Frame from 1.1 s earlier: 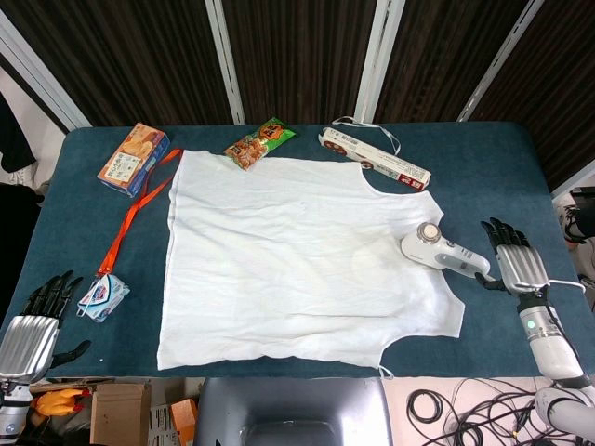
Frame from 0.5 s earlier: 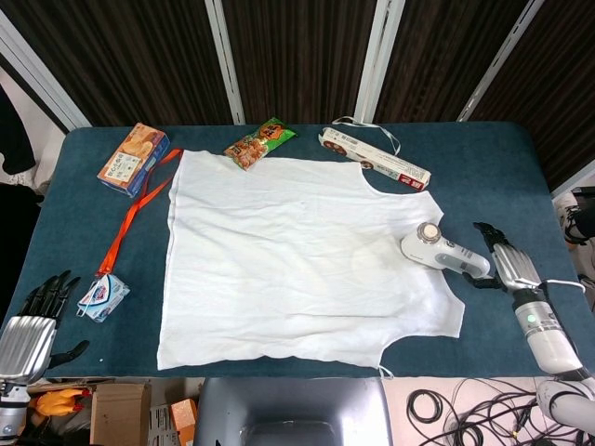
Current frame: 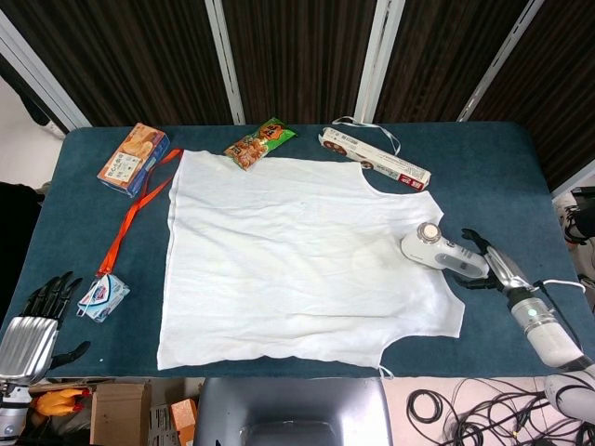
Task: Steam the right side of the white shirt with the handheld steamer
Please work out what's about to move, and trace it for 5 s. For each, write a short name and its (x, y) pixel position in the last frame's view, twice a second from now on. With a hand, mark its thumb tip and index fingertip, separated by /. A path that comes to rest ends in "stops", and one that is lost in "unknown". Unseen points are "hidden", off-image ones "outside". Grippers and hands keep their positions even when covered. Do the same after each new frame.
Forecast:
white handheld steamer: (440, 251) (440, 252) (442, 255) (445, 258) (445, 264) (450, 266) (450, 262) (439, 252) (414, 240) (389, 249) (379, 273)
right robot hand: (453, 275)/(462, 235) (448, 273)/(456, 243) (449, 274)/(452, 247) (451, 273)/(455, 249) (452, 272)/(456, 255) (456, 273)/(463, 257) (456, 270)/(467, 255) (449, 262)/(457, 247) (428, 249)/(433, 232) (402, 256)/(406, 239) (392, 279)/(395, 261)

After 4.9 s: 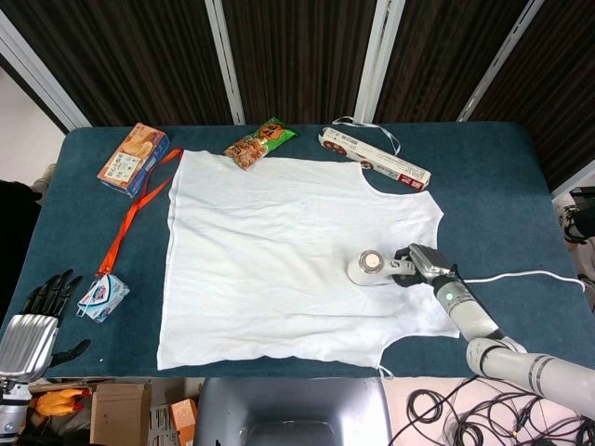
white handheld steamer: (379, 269) (377, 289) (362, 272) (382, 249) (373, 248) (340, 282) (360, 251) (377, 236) (419, 252) (441, 259) (450, 260)
right robot hand: (392, 275)/(395, 257) (390, 295)/(392, 276) (376, 277)/(377, 258) (394, 255)/(399, 238) (386, 255)/(390, 236) (355, 284)/(356, 266) (373, 256)/(376, 238) (390, 243)/(394, 225) (433, 261)/(438, 242) (455, 267)/(460, 248) (465, 274)/(466, 232)

